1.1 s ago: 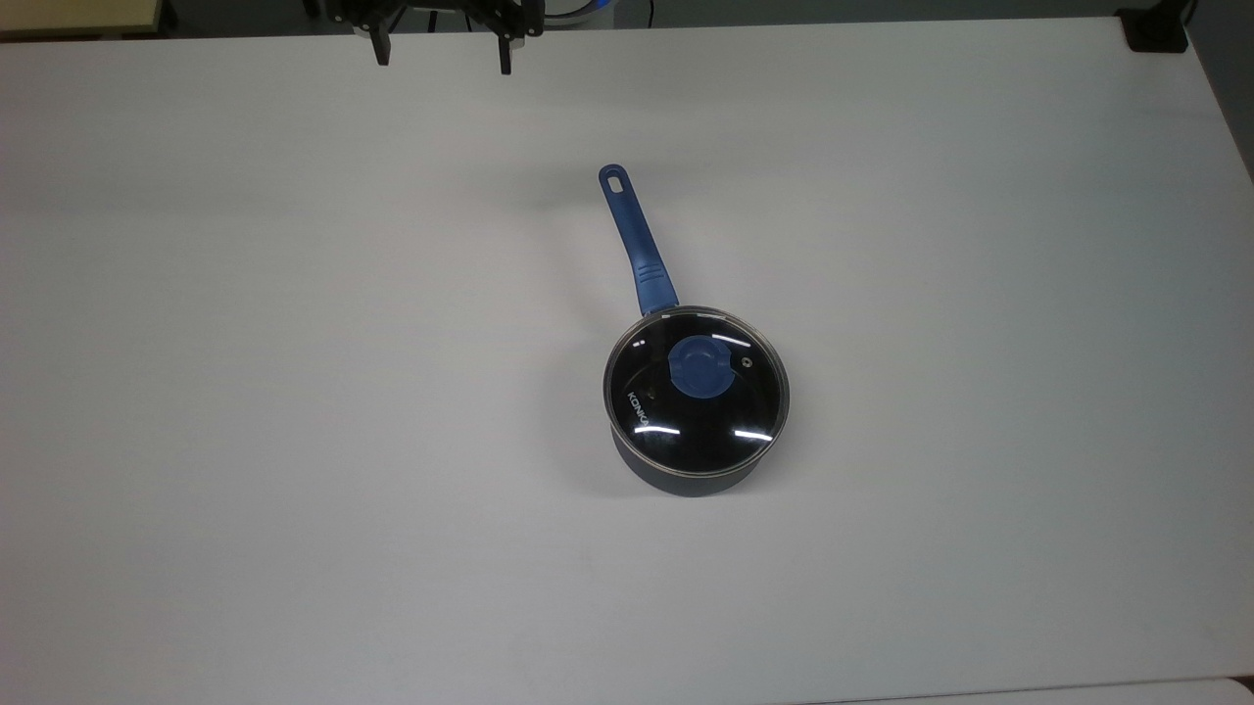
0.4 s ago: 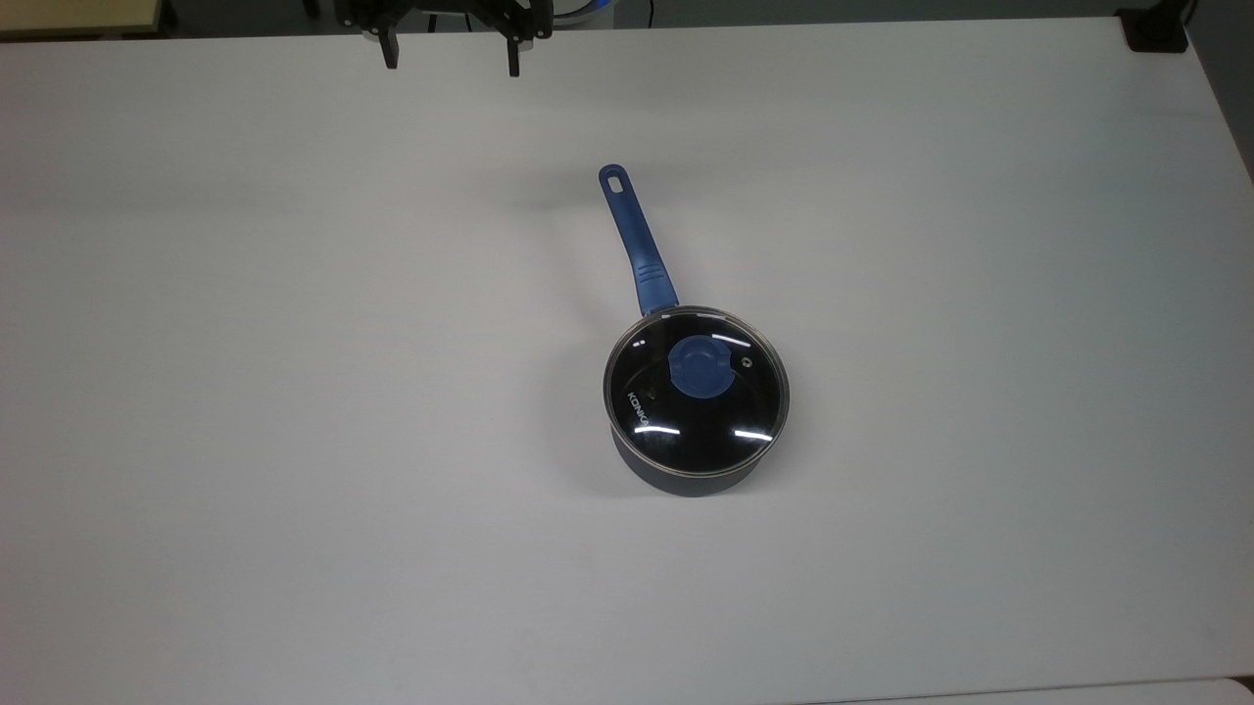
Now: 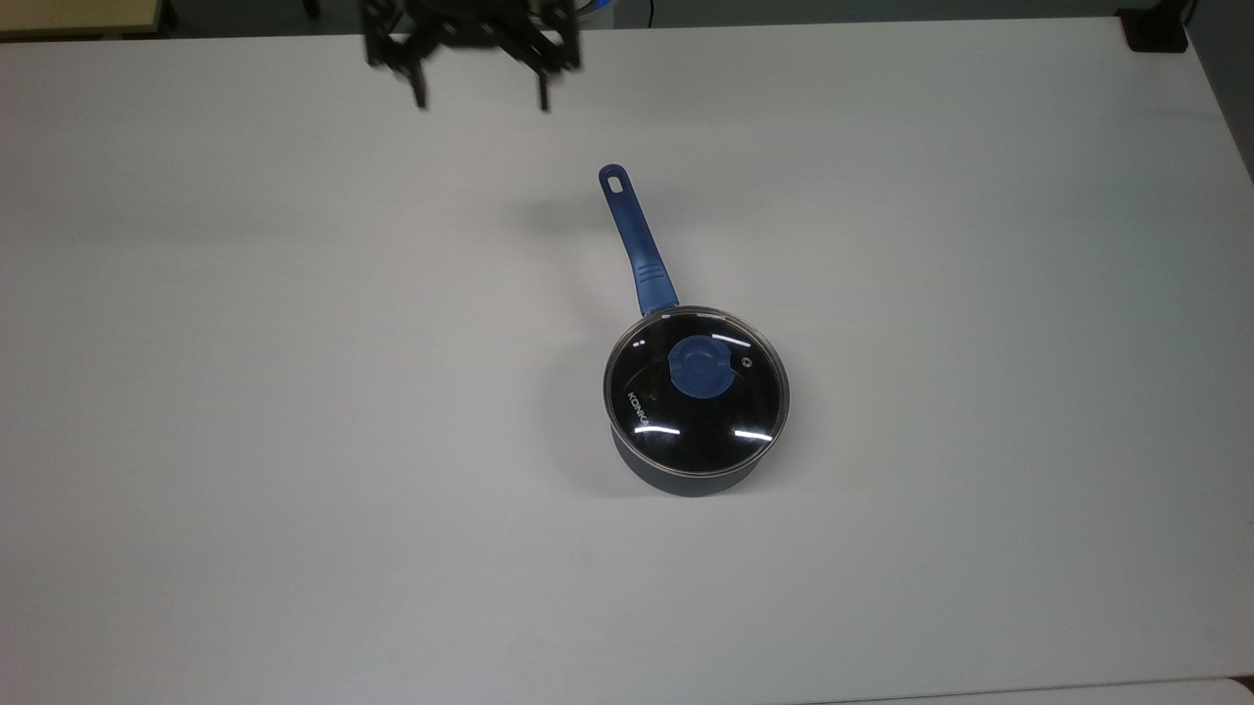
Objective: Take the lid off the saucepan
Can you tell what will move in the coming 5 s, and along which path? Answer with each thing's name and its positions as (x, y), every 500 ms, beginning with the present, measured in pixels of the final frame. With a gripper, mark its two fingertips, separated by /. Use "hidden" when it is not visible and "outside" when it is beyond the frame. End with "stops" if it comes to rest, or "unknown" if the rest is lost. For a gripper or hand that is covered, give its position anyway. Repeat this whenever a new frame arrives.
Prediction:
glass lid with blue knob: (698, 388) (698, 388) (698, 388) (698, 388) (701, 389) (668, 387) (542, 325) (460, 275) (488, 284) stops
gripper: (428, 102)/(538, 105) (558, 261)/(664, 251) (646, 355)/(745, 346) (668, 384)/(760, 376) (679, 393)/(742, 388) (669, 392)/(733, 386) (474, 317)/(538, 313) (432, 276)/(488, 273) (452, 283)/(518, 281) (415, 191)/(511, 191) (460, 77)/(568, 82)

